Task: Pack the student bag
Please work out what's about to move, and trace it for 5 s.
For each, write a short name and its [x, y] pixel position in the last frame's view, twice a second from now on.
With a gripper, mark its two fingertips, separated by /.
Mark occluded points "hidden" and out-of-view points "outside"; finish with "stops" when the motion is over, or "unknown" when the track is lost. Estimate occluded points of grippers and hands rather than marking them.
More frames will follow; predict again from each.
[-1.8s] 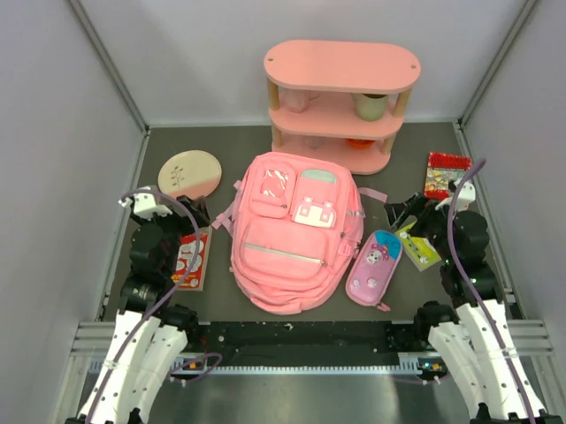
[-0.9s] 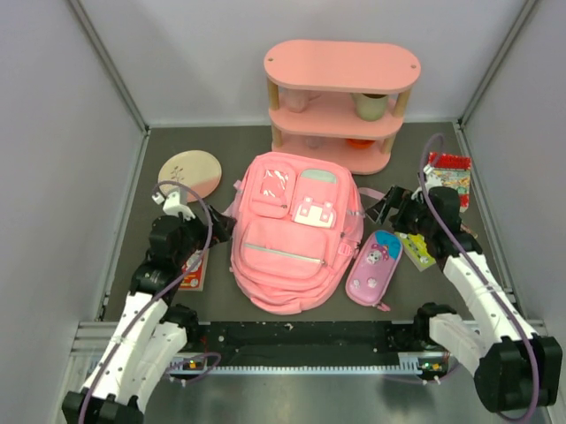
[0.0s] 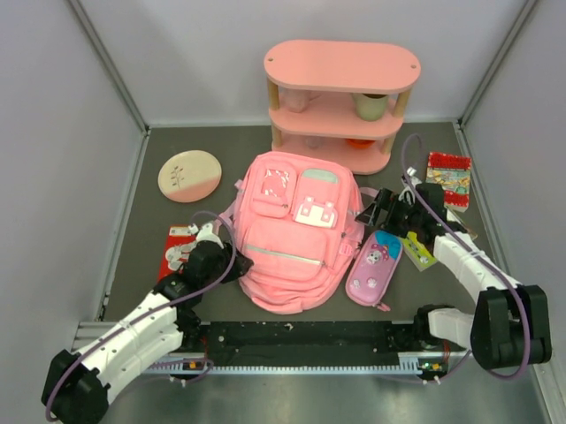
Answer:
pink backpack: [297, 231] [287, 219] [280, 215] [279, 216] [281, 217] [293, 221] [306, 218] [312, 216] [312, 218] [317, 214] [318, 213]
robot's left gripper: [240, 266]/[251, 262] [235, 247]/[235, 247] [207, 240]/[233, 233] [220, 251]/[244, 246] [232, 255]/[255, 251] [244, 254]/[267, 256] [295, 256]/[321, 271] [330, 274]/[353, 290] [340, 284]/[363, 299] [322, 270]/[346, 281] [331, 281]/[352, 293]
robot's right gripper: [356, 218]/[377, 226] [353, 224]/[370, 229] [351, 221]/[368, 229] [333, 206]/[348, 217] [335, 203]/[335, 203] [344, 218]/[344, 218] [374, 225]/[374, 225] [373, 227]/[373, 227] [372, 230]/[372, 230] [374, 237]/[374, 237] [373, 241]/[373, 241]

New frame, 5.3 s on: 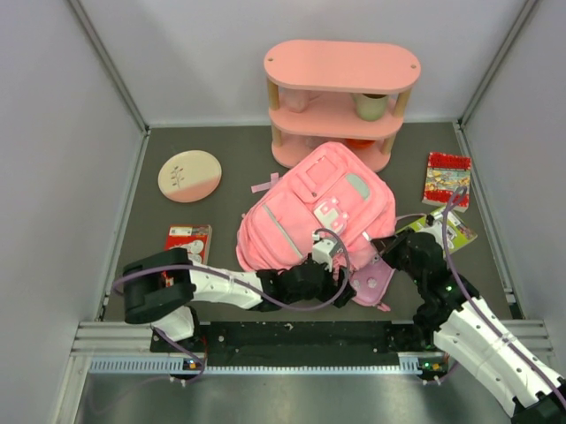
pink backpack: [317, 213] [316, 213] [316, 211] [317, 208] [317, 207] [316, 207] [313, 213] [301, 222] [294, 226] stops
robot's left gripper: [335, 282]/[355, 291] [338, 277]/[359, 284] [336, 268]/[354, 272] [336, 261]/[348, 264] [338, 255]/[345, 256] [340, 257]/[340, 257] [321, 275]/[321, 275] [335, 298]/[335, 298] [332, 278]/[332, 278] stops
robot's right gripper: [373, 241]/[373, 241] [371, 240]/[371, 240] [370, 238]/[370, 238] [369, 235]/[369, 235] [369, 233]/[369, 233] [368, 234]/[368, 234] [375, 232]/[375, 232] [361, 227]/[361, 227] [359, 197]/[380, 208] [345, 234]/[358, 245] [331, 247]/[336, 250]

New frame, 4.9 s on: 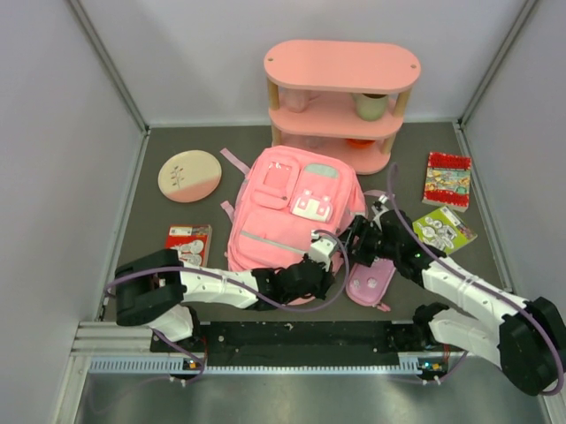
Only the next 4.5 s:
pink backpack: [294, 223] [295, 222] [296, 218] [301, 220] [305, 222] stops
robot's left gripper: [335, 279]/[335, 279] [337, 276]/[337, 276] [319, 282]/[319, 282] [309, 293]/[309, 293] [322, 292]/[322, 292] [328, 292]/[328, 292] [329, 289]/[329, 289] [329, 286]/[329, 286] stops
robot's right gripper: [327, 246]/[340, 254] [337, 244]/[337, 244] [341, 234]/[341, 234] [341, 219]/[353, 225] [350, 244]/[362, 253] [339, 264]/[343, 268] [335, 256]/[352, 270] [338, 250]/[350, 263] [334, 257]/[344, 265] [341, 252]/[353, 259]

